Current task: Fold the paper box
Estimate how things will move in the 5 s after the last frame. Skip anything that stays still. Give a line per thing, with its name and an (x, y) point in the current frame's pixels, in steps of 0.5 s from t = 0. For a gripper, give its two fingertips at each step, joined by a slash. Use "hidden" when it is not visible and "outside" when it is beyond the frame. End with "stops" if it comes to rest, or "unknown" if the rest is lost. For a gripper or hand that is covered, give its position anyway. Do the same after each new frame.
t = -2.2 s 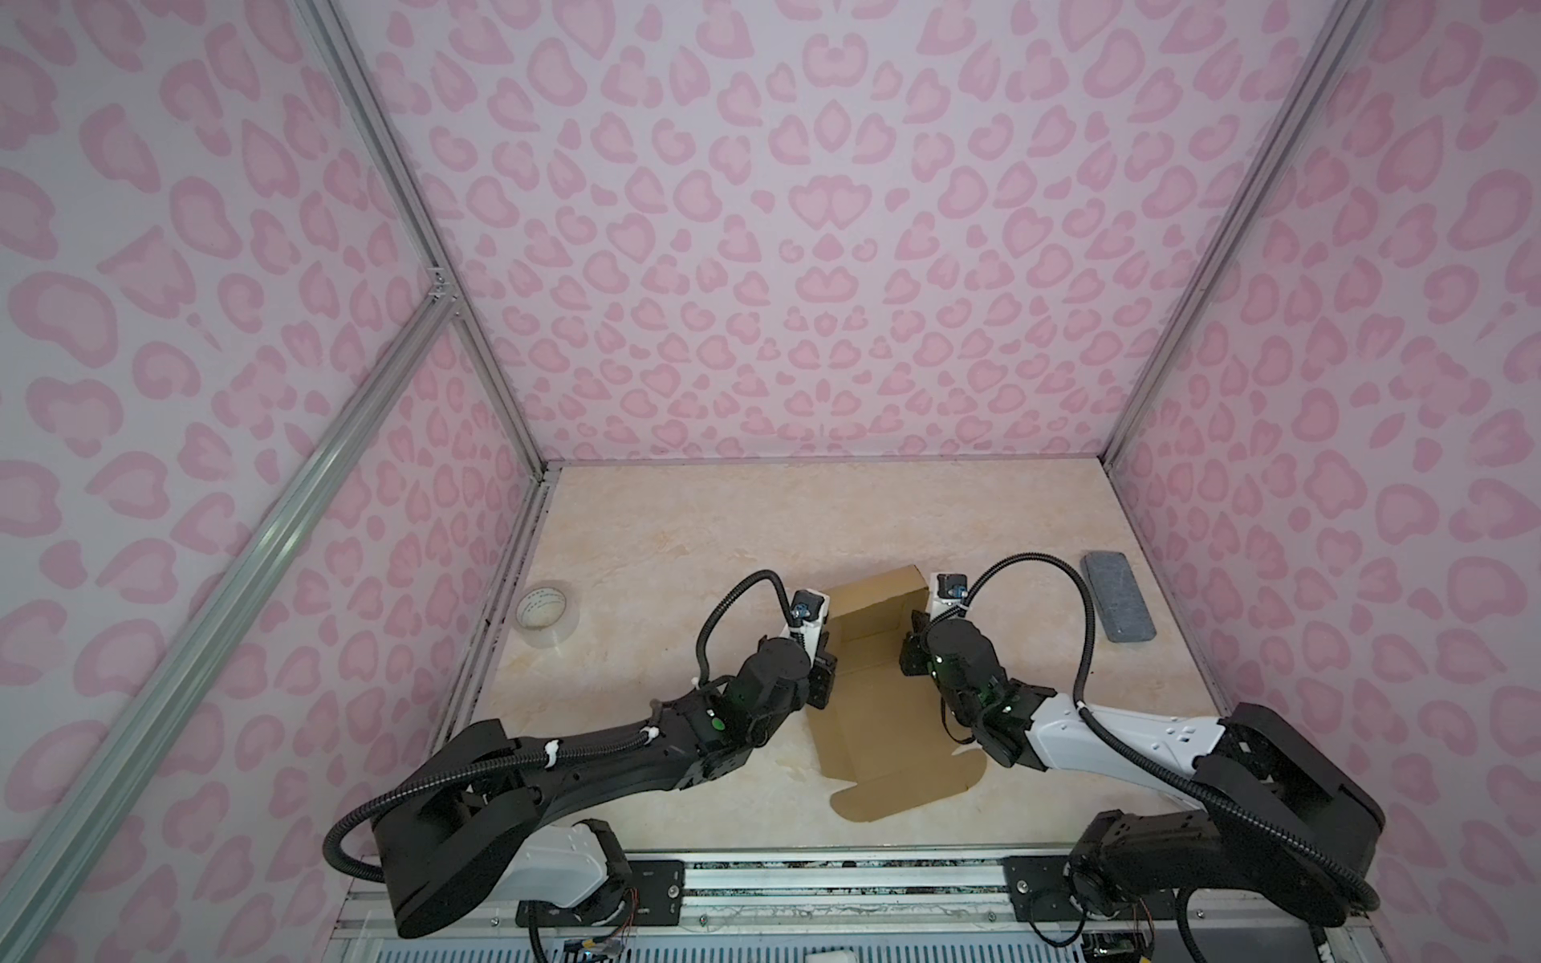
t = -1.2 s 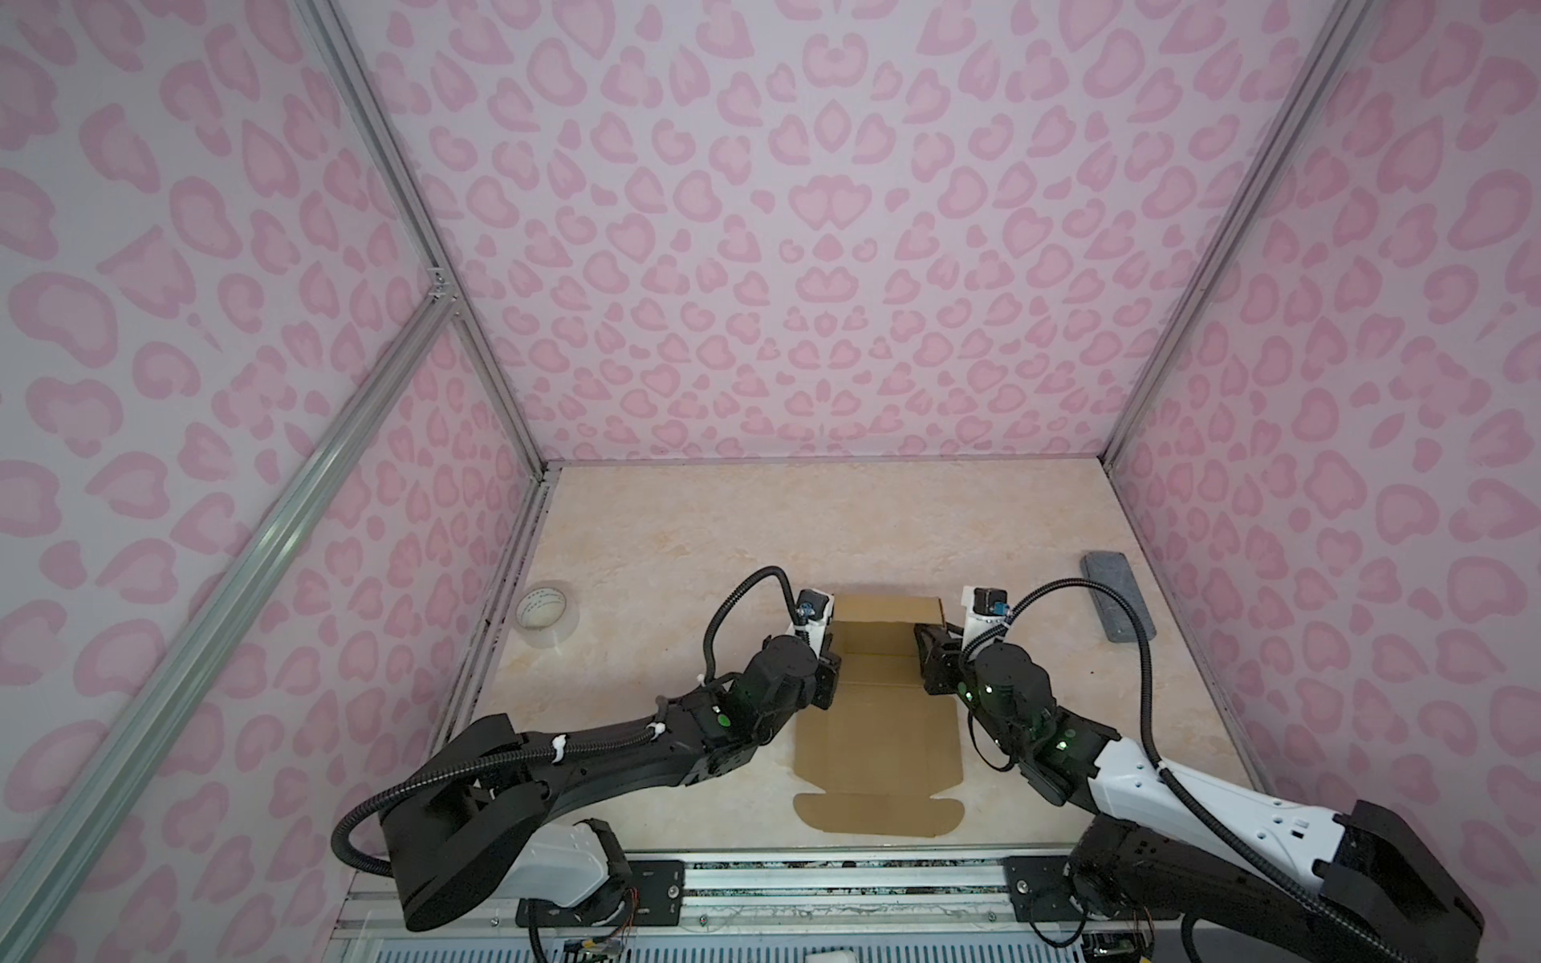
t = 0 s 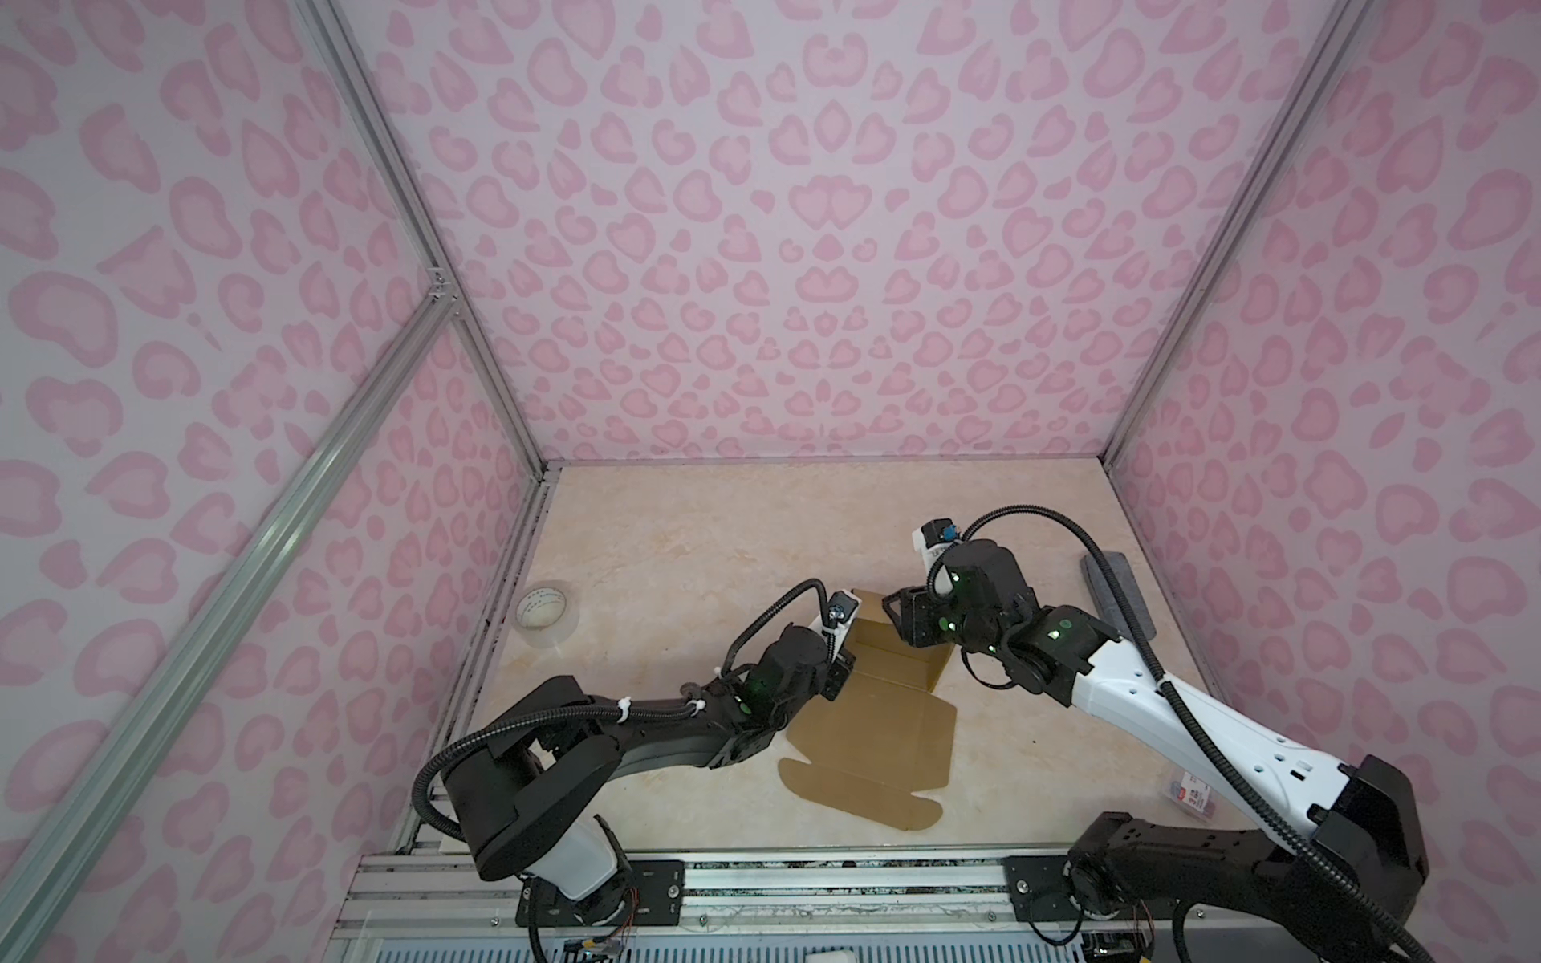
robot's left gripper: (842, 627)/(844, 628) (841, 620)/(843, 621) (843, 620)/(847, 623) (846, 617)/(853, 624) (847, 619)/(855, 627) (851, 618)/(859, 625) (859, 613)/(872, 625) (848, 593)/(889, 630) (843, 599)/(880, 627) (851, 601)/(871, 616) (857, 605)/(865, 612)

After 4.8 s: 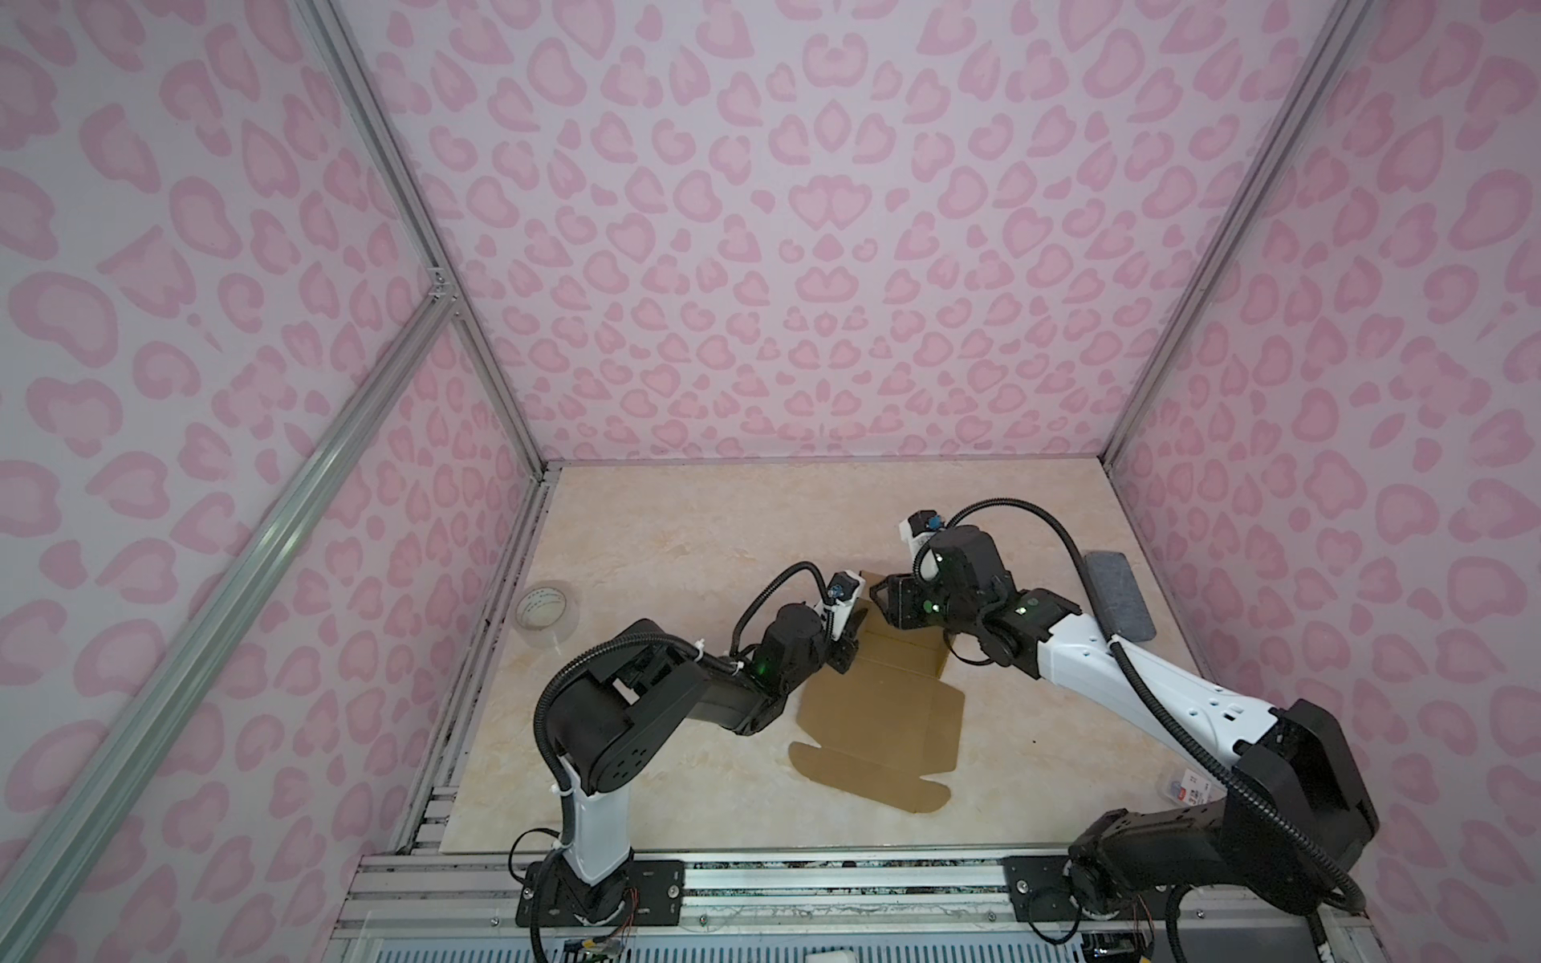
brown cardboard box: (881, 696) (869, 698) (868, 701) (870, 709) (852, 712) (838, 706) (850, 708) (838, 704) stops
robot's left gripper: (854, 603)/(866, 612) (861, 606)/(863, 608) (866, 598)/(868, 600) (870, 601)/(871, 603) (861, 600)/(863, 601) (852, 599)/(854, 600) (847, 599)/(849, 600) (839, 598)/(841, 599) (826, 595)/(829, 596) (817, 607)/(819, 608) (807, 641)/(811, 641)
robot's right gripper: (870, 593)/(893, 591) (872, 596)/(896, 594) (917, 567)/(943, 566) (931, 585)/(953, 591) (910, 604)/(927, 613) (893, 613)/(907, 623) (931, 593)/(946, 604) (924, 604)/(939, 614) (957, 590)/(973, 601) stops

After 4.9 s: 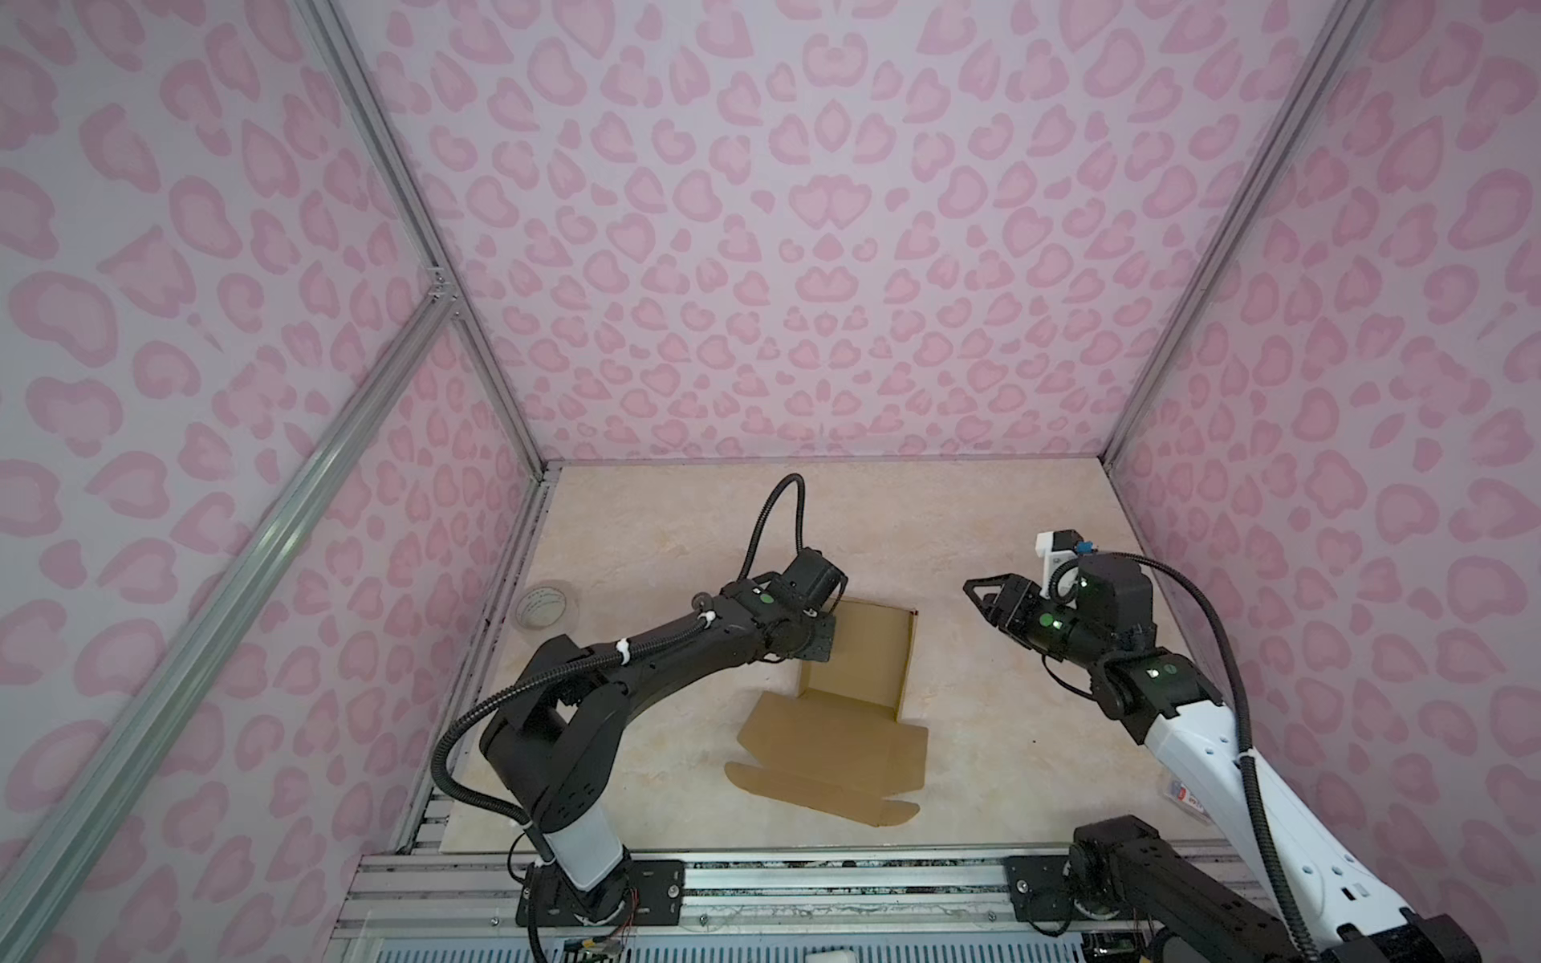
brown cardboard box: (838, 715) (824, 717) (811, 718) (797, 720) (787, 712) (782, 712) (781, 715) (783, 722) (783, 725) (783, 725) (808, 704)
robot's left gripper: (809, 636)/(812, 637) (802, 641)/(814, 643) (801, 645)/(815, 649) (803, 638)/(821, 643) (798, 638)/(824, 645) (769, 636)/(826, 652) (750, 656)/(808, 672) (730, 672)/(789, 686) (690, 633)/(755, 636) (675, 632)/(741, 633) (669, 624)/(736, 626)
robot's right gripper: (966, 585)/(983, 597) (953, 596)/(970, 608) (901, 622)/(922, 625) (892, 631)/(914, 633) (893, 631)/(914, 634) (888, 616)/(910, 616) (862, 627)/(887, 620) (840, 647)/(865, 634) (830, 670)/(856, 650) (833, 675)/(858, 653) (875, 665)/(902, 649)

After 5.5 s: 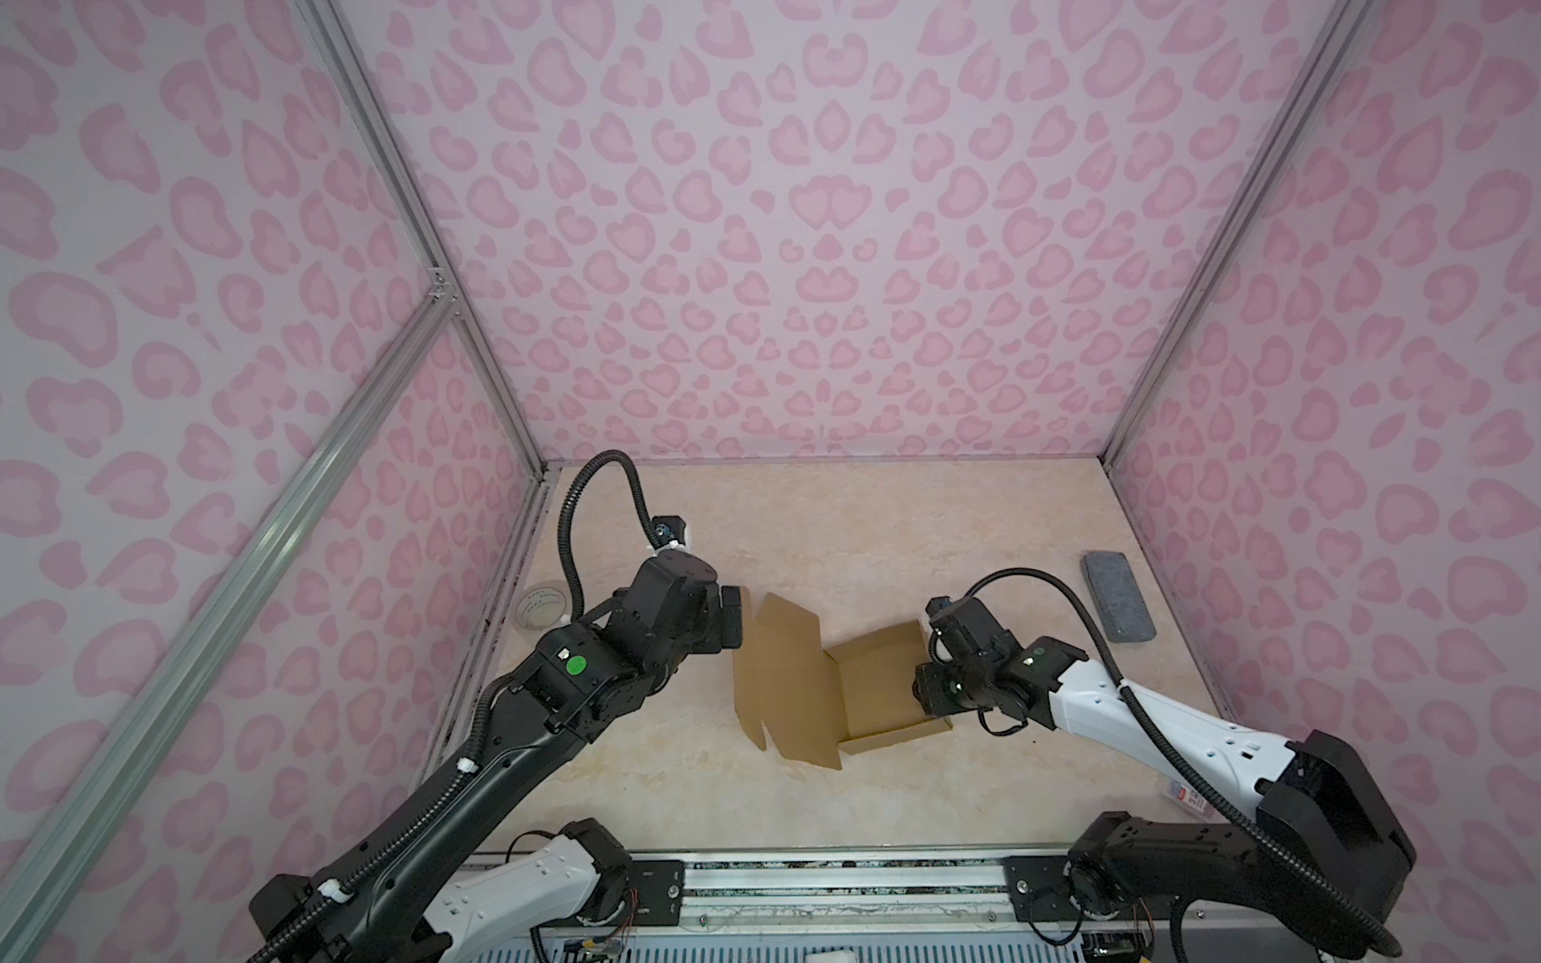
brown cardboard box: (833, 684) (874, 681) (887, 685) (873, 688) (844, 690) (837, 687) (834, 682) (833, 681) (835, 677) (838, 660) (859, 650)
robot's left gripper: (659, 595)/(731, 594) (664, 608)/(735, 607) (688, 658)/(753, 653) (693, 661)/(757, 652) (672, 674)/(735, 659) (691, 685)/(750, 678) (722, 690)/(773, 709) (737, 695)/(781, 715) (768, 698)/(772, 699) (768, 675)/(770, 676) (779, 665)/(780, 667)
robot's right gripper: (914, 691)/(942, 686) (920, 687)/(948, 686) (953, 699)/(983, 703) (899, 736)/(928, 736) (824, 716)/(852, 708) (800, 698)/(828, 687) (801, 678)/(829, 669) (797, 669)/(825, 661) (797, 667)/(825, 659) (840, 639)/(867, 633) (923, 607)/(946, 594)

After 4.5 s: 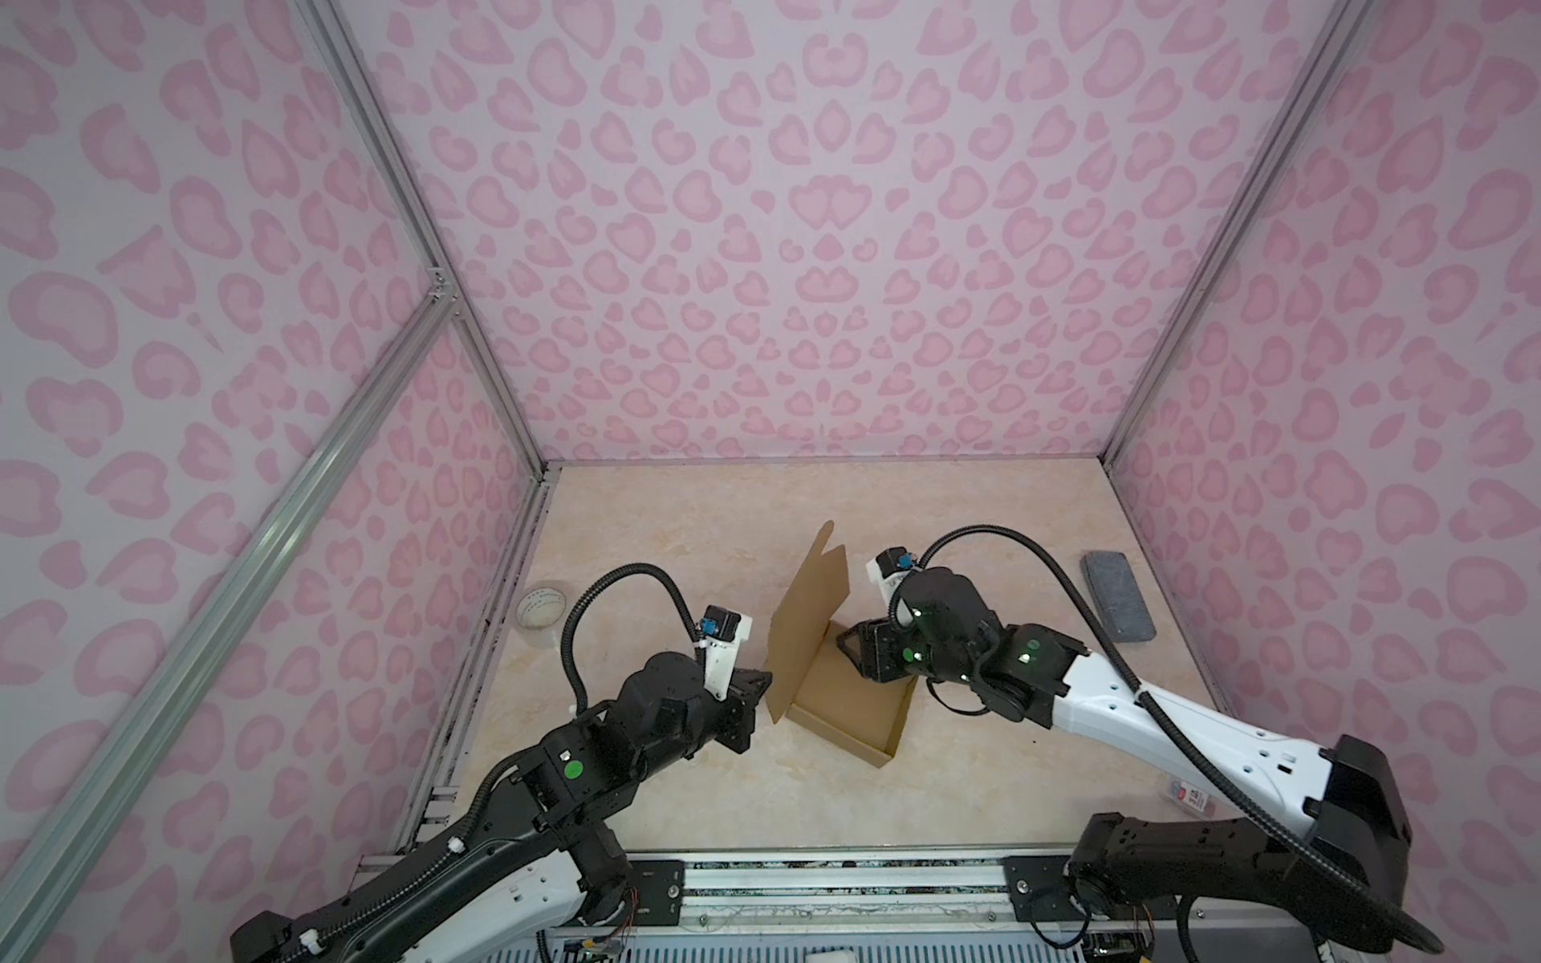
brown cardboard box: (838, 660) (859, 650) (853, 688) (847, 713) (843, 722) (839, 716) (824, 677) (837, 648) (852, 630) (853, 637) (857, 646)
robot's left gripper: (768, 675)/(770, 676) (779, 665)/(780, 667) (762, 697)/(763, 699) (751, 701)/(752, 703) (750, 702)/(751, 704) (746, 692)/(747, 695) (750, 640)/(751, 642) (779, 600)/(780, 601) (794, 596)/(796, 597) (793, 605)/(795, 606) (802, 614)/(803, 614)
robot's right gripper: (840, 639)/(867, 633) (923, 607)/(946, 594) (924, 634)/(937, 607) (916, 630)/(932, 605) (914, 630)/(924, 611) (914, 628)/(914, 627) (901, 632)/(902, 631) (913, 602)/(914, 602) (912, 595)/(913, 595) (906, 602)/(906, 602) (905, 616)/(905, 616)

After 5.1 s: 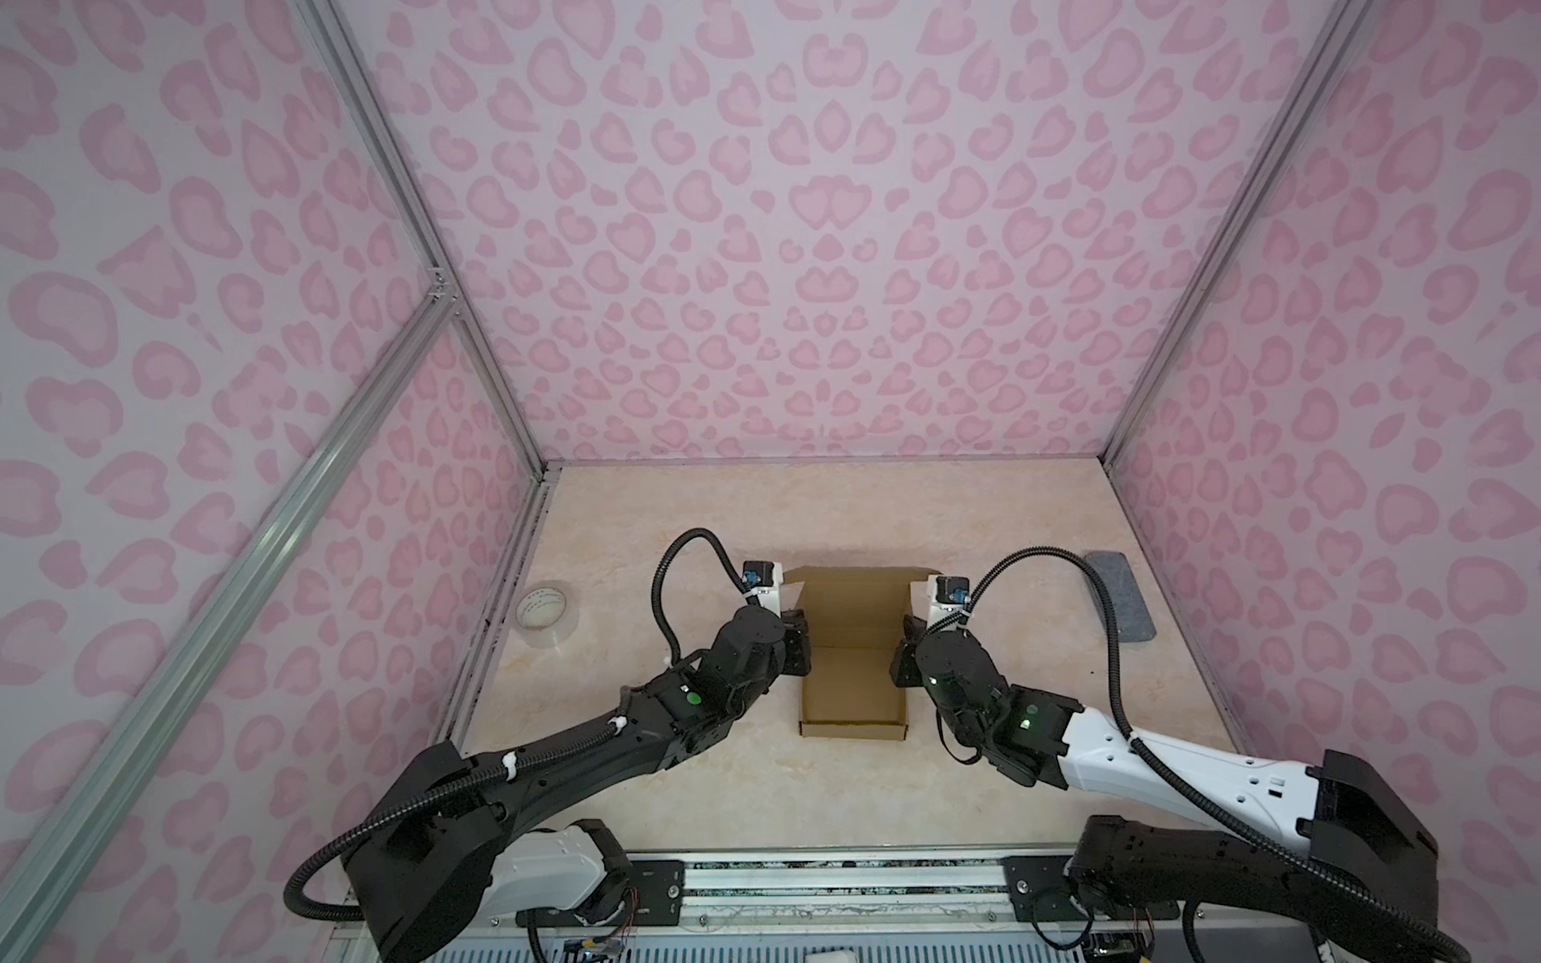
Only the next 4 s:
robot's left gripper: (801, 615)/(803, 616) (802, 621)/(804, 621) (799, 630)/(800, 630) (802, 635)/(804, 634) (803, 656)/(809, 654) (770, 659)/(814, 648) (746, 644)/(791, 633) (731, 620)/(783, 611) (742, 612)/(797, 604)
robot's right gripper: (905, 620)/(905, 620) (904, 638)/(904, 638) (905, 646)/(905, 646) (903, 649)/(903, 649) (905, 659)/(905, 659) (909, 662)/(909, 662) (911, 665)/(912, 665) (907, 670)/(923, 668) (927, 672)/(953, 667)

